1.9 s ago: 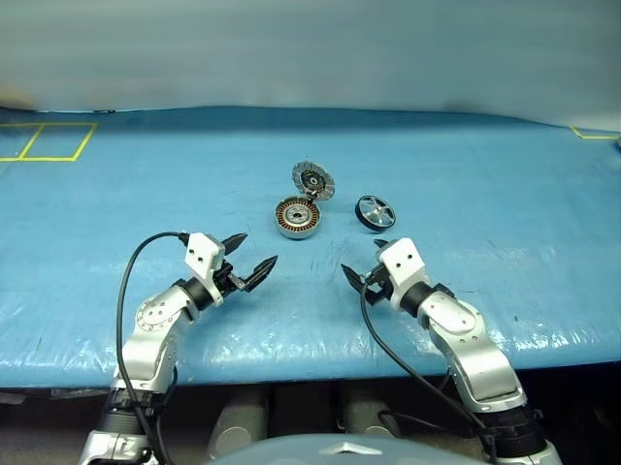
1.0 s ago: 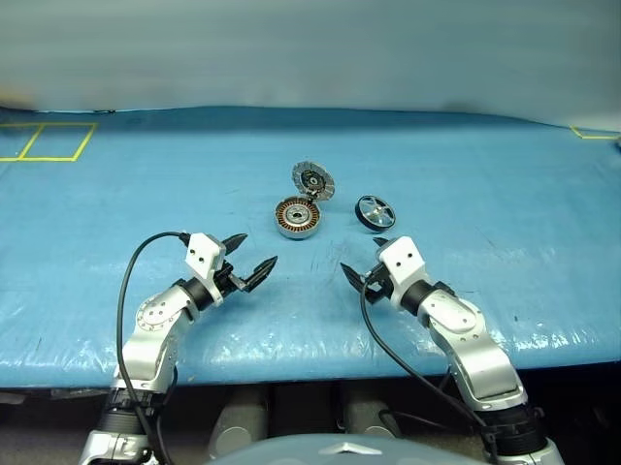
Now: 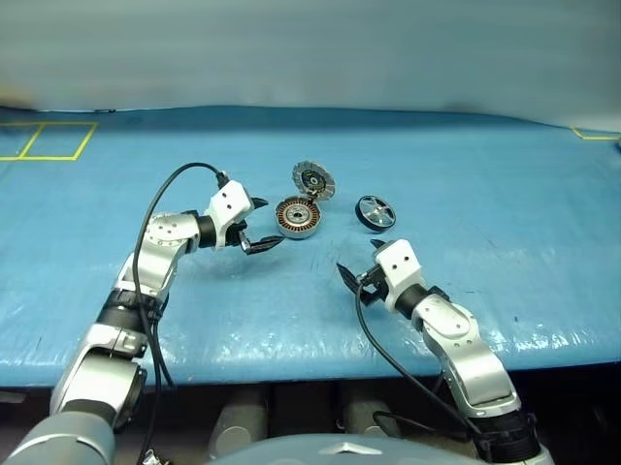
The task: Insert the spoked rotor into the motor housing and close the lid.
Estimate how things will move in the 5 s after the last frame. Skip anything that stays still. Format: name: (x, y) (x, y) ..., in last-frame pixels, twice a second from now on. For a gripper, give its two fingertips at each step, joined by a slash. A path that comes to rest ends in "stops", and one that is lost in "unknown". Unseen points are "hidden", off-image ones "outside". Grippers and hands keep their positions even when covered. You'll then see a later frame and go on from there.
motor housing with copper coils: (298, 217) (298, 217) (298, 217) (298, 217) (298, 217) (298, 217) (298, 217) (296, 222) (294, 238) (292, 255) (290, 272)
round metal motor lid: (313, 181) (313, 181) (313, 181) (313, 181) (313, 181) (313, 181) (313, 181) (309, 191) (306, 205) (302, 218) (299, 232)
left gripper: (269, 202)/(285, 237) (283, 203)/(290, 237) (288, 210)/(289, 245) (295, 212)/(297, 245) (296, 213)/(300, 245) (297, 215)/(301, 244) (298, 220)/(301, 243) (292, 226)/(295, 243) (291, 237)/(294, 259) (292, 252)/(295, 280) (292, 266)/(296, 301)
right gripper: (336, 263)/(371, 240) (349, 271)/(386, 254) (361, 280)/(402, 264) (363, 281)/(403, 266) (364, 283)/(405, 269) (365, 286)/(406, 272) (365, 287)/(407, 272) (365, 285)/(407, 271) (360, 284)/(401, 269) (354, 283)/(394, 267) (348, 282)/(386, 264)

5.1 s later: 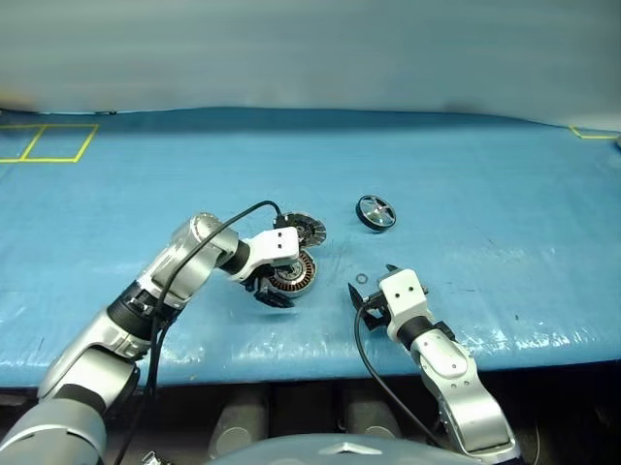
motor housing with copper coils: (292, 273) (291, 273) (291, 273) (293, 268) (295, 263) (309, 267) (308, 275) stops
round metal motor lid: (301, 231) (299, 231) (299, 231) (295, 225) (289, 217) (304, 222) (326, 235) stops
left gripper: (293, 269)/(295, 305) (286, 271)/(284, 302) (282, 271)/(279, 301) (288, 270)/(288, 295) (293, 266)/(294, 287) (305, 270)/(306, 294) (310, 271)/(310, 301) (292, 269)/(289, 300) (281, 270)/(294, 298) (283, 276)/(298, 303) (285, 276)/(301, 303)
right gripper: (348, 282)/(386, 264) (347, 283)/(385, 264) (347, 285)/(385, 268) (348, 285)/(386, 268) (347, 285)/(385, 268) (347, 286)/(386, 268) (347, 286)/(386, 268) (344, 286)/(381, 268) (342, 276)/(378, 257) (345, 278)/(372, 264) (347, 281)/(363, 272)

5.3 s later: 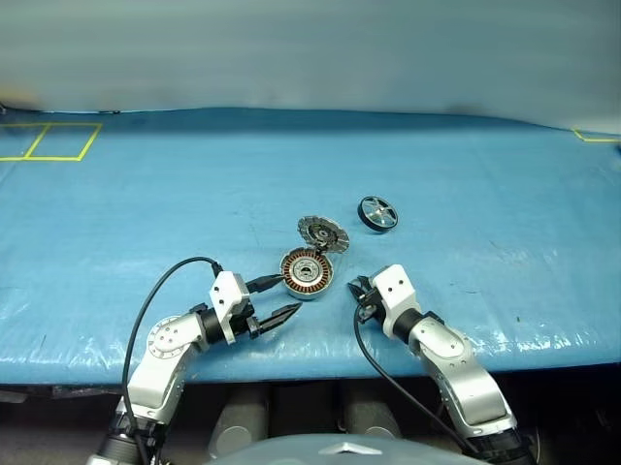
small ring washer: (355, 281) (339, 275) (315, 269) (305, 267) stops
left gripper: (285, 276)/(303, 303) (280, 277)/(298, 304) (271, 278)/(289, 302) stops
right gripper: (348, 283)/(358, 277) (334, 278)/(342, 269) (311, 272)/(319, 263) (300, 271)/(309, 263) (299, 272)/(307, 263) (299, 272)/(307, 264) (300, 271)/(305, 263) (300, 269)/(304, 262) (300, 270)/(301, 263) (301, 272)/(304, 268) (323, 270)/(326, 266)

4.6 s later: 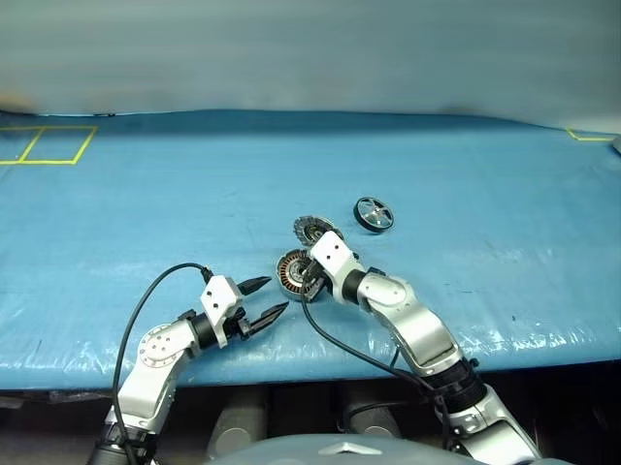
spoked rotor: (376, 213) (376, 213) (376, 213) (376, 213) (376, 213) (376, 213) (376, 213) (377, 212) (368, 237) (348, 293) (323, 276)
left gripper: (272, 278)/(289, 301) (272, 274)/(290, 298) (273, 270)/(291, 294) (275, 263)/(293, 287) (277, 262)/(295, 286) (277, 265)/(296, 289) (277, 266)/(296, 291) (277, 268)/(296, 293) (279, 266)/(297, 291) (281, 260)/(300, 286) (275, 264)/(293, 289)
right gripper: (302, 272)/(305, 268) (328, 270)/(331, 266) (354, 267)/(357, 264) (374, 227)/(378, 222) (373, 203)/(383, 197) (367, 207)/(381, 200) (370, 210)/(384, 202) (372, 212)/(386, 204) (365, 240)/(377, 231) (345, 297)/(355, 289) (321, 281)/(331, 269)

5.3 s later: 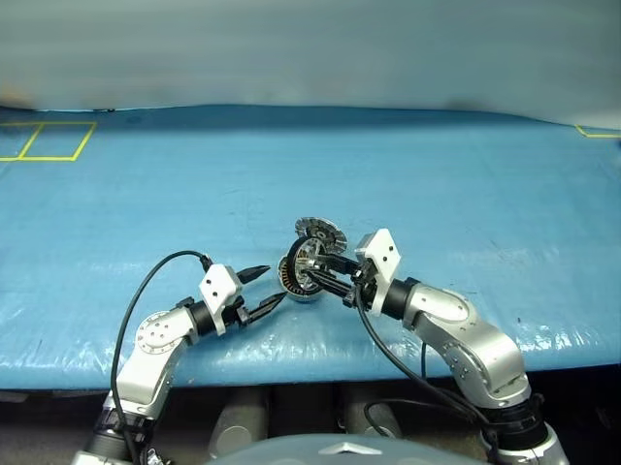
round metal motor lid: (321, 235) (322, 235) (322, 235) (321, 235) (321, 235) (321, 235) (321, 235) (321, 235) (320, 235) (319, 235) (310, 254)
right gripper: (306, 271)/(316, 258) (310, 273)/(319, 258) (314, 275)/(320, 259) (313, 276)/(319, 259) (312, 277)/(319, 260) (312, 277)/(319, 260) (309, 276)/(319, 257) (306, 270)/(317, 254) (324, 226)/(328, 222) (337, 197)/(341, 193) (316, 235)/(320, 231)

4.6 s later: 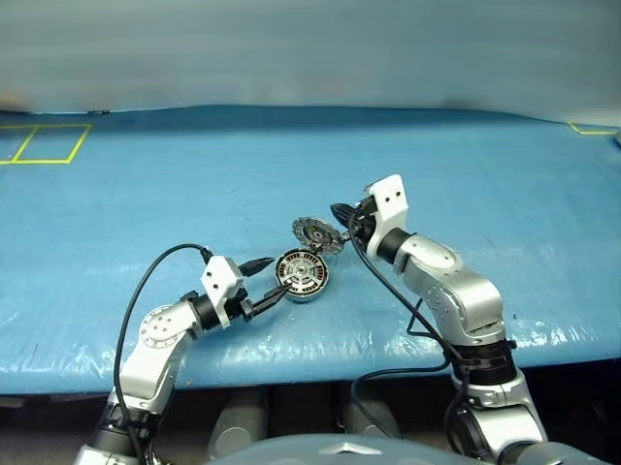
round metal motor lid: (319, 235) (308, 258) (301, 271) (300, 271) (300, 272) (300, 272) (300, 272) (303, 272) (308, 276) stops
left gripper: (275, 259)/(293, 283) (270, 262)/(288, 286) (268, 265)/(285, 289) (269, 266)/(285, 290) (269, 267)/(285, 291) (268, 268)/(285, 292) (267, 268)/(283, 293) (268, 268)/(284, 293) (277, 261)/(286, 273) (287, 268)/(291, 272) (286, 274)/(288, 277)
right gripper: (331, 207)/(335, 203) (312, 242)/(316, 238) (298, 259)/(304, 254) (291, 265)/(315, 245) (286, 278)/(312, 249) (283, 282)/(305, 252) (283, 278)/(304, 253) (286, 278)/(307, 253) (292, 281)/(313, 258) stops

